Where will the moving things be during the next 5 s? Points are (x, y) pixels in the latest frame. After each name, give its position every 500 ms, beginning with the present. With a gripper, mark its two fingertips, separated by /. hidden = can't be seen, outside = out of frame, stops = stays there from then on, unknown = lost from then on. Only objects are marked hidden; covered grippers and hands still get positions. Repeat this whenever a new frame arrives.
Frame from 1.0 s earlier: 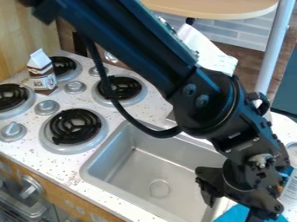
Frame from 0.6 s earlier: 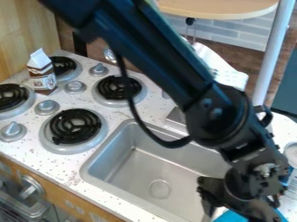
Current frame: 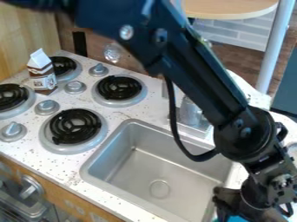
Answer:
blue cloth: (248, 218) (248, 219) (257, 220) (270, 220) (275, 220) hidden hidden hidden (265, 220) hidden (195, 220)
black robot gripper: (223, 220)/(246, 220) (231, 220)/(246, 220) (252, 220)/(262, 220) outside outside outside outside outside outside outside outside

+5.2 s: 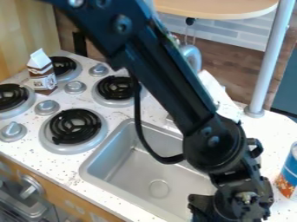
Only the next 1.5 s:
blue cloth: (195, 220) (228, 216) (241, 216) (255, 215)
black robot gripper: outside (230, 220)/(259, 220) (247, 219)/(276, 220) (265, 218)/(294, 220)

